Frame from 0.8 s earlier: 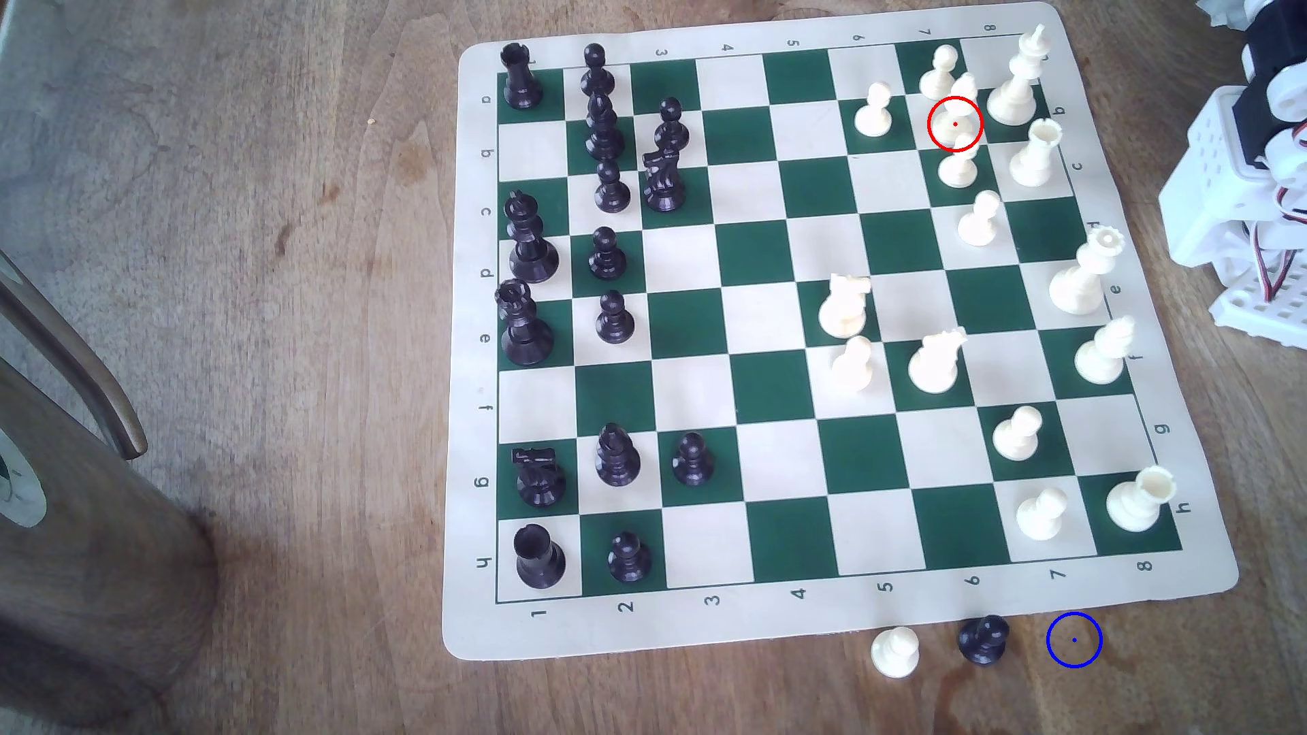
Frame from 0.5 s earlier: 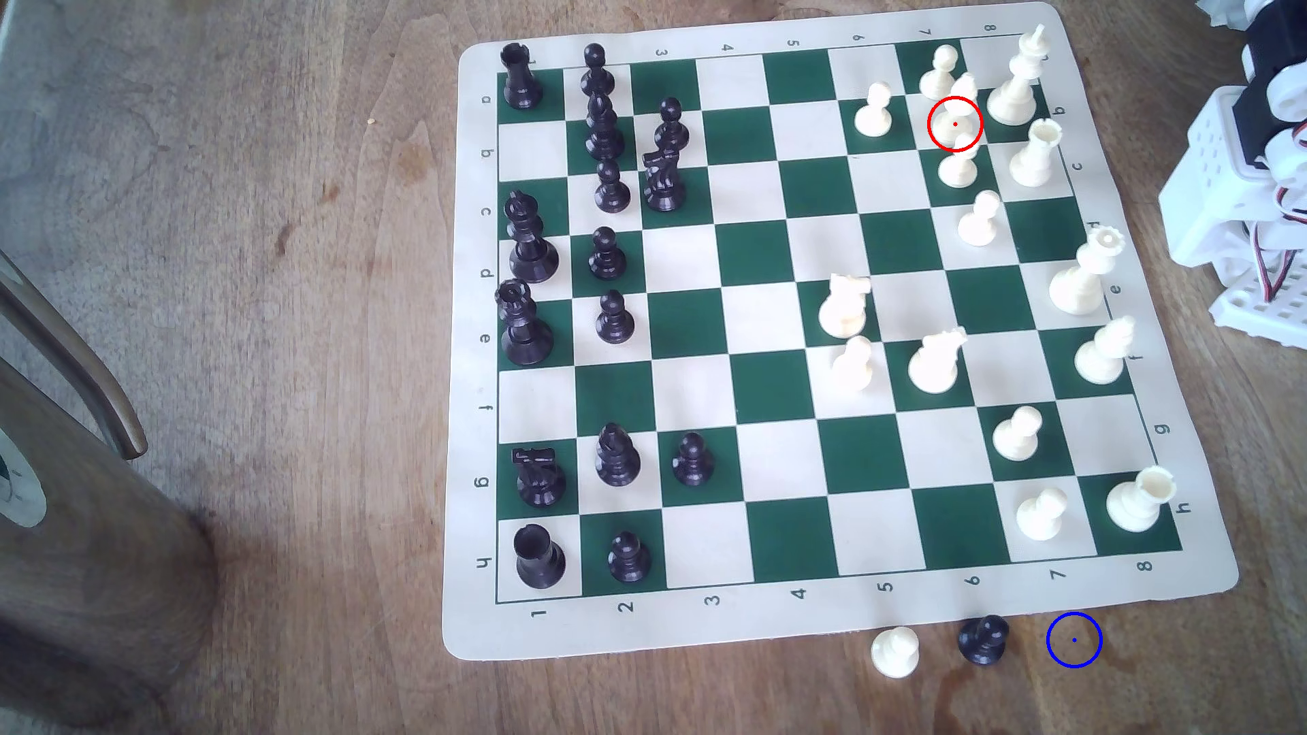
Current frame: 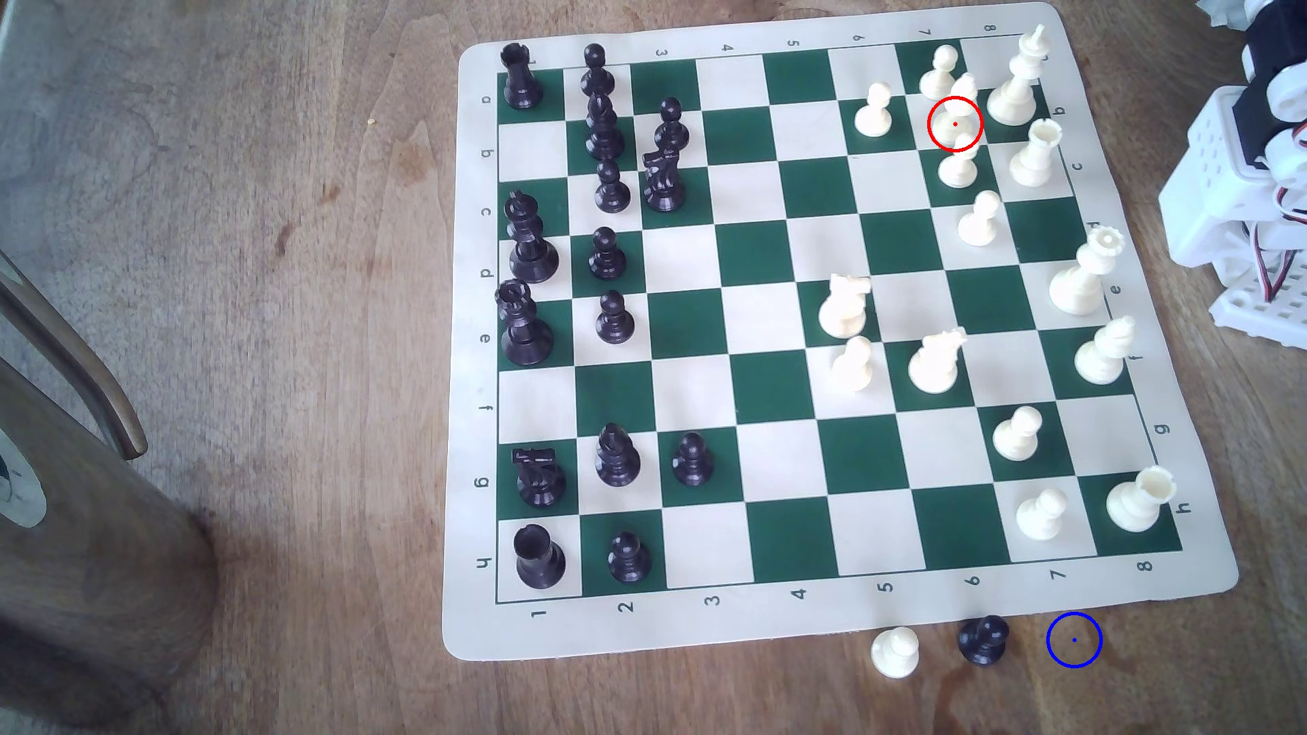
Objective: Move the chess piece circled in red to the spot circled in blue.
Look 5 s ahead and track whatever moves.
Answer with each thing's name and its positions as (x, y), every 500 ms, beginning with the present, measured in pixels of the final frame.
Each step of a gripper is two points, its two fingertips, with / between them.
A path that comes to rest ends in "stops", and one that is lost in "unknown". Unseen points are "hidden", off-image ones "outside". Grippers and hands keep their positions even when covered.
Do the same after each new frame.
white chess bishop: (956, 114) (956, 114) (956, 114) (956, 114) (956, 114) (956, 114) (956, 114) (956, 114) (955, 113) (955, 82) (953, 126)
gripper: outside outside outside outside (965, 52)/(991, 45) (961, 77)/(989, 67) (947, 80)/(977, 70) (938, 96)/(964, 86) (933, 109)/(958, 100) (932, 102)/(945, 97) (943, 47)/(957, 41)

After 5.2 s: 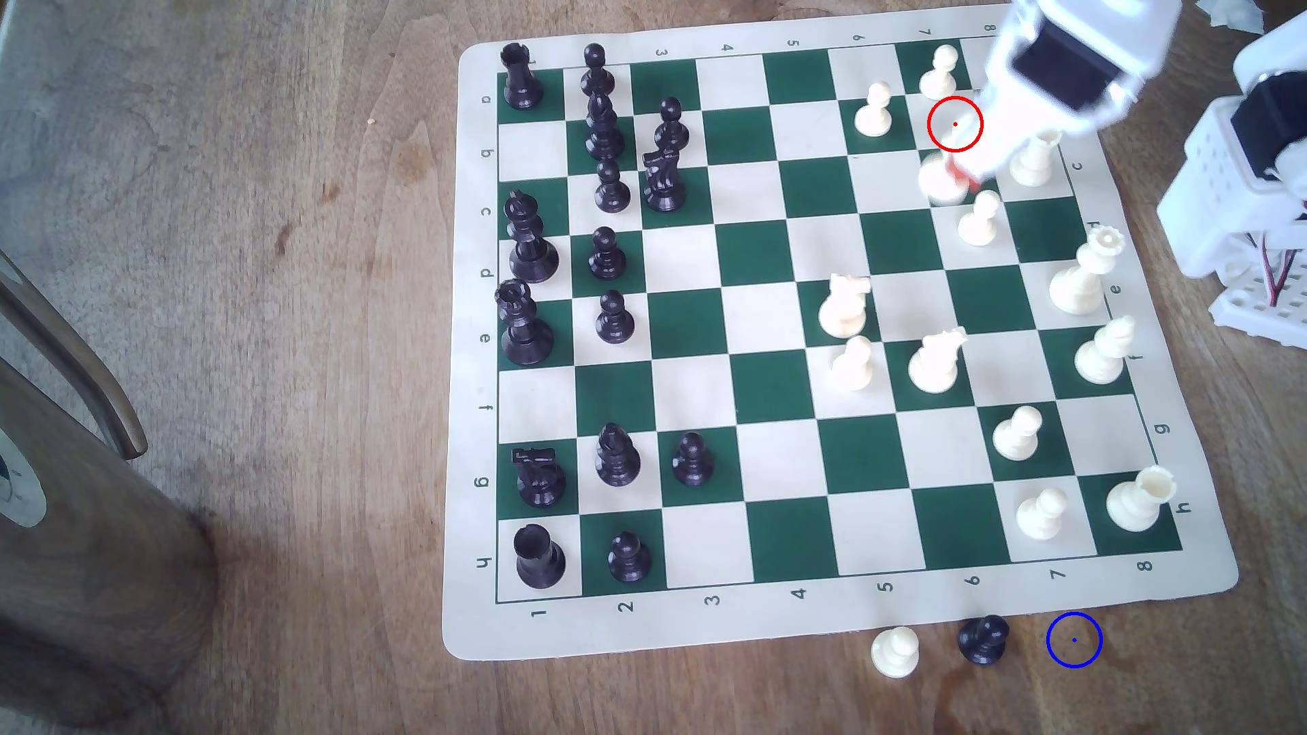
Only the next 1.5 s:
white chess bishop: (952, 169) (1066, 504) hidden hidden
gripper: (953, 166)/(963, 158) (1092, 502)/(1087, 482) (1159, 668)/(1146, 646) (1115, 647)/(1105, 627)

